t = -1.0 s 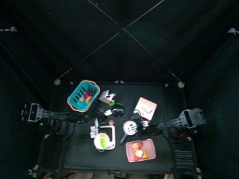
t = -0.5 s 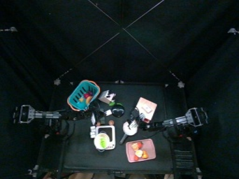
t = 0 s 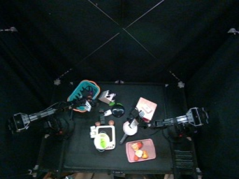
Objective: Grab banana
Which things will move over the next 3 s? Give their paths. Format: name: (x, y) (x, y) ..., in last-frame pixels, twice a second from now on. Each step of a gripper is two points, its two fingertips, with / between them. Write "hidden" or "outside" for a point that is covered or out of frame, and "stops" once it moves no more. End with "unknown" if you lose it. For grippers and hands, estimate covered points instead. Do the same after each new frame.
robot's left gripper: (97, 102)/(100, 106) (88, 94)/(93, 98) (87, 96)/(92, 100) stops

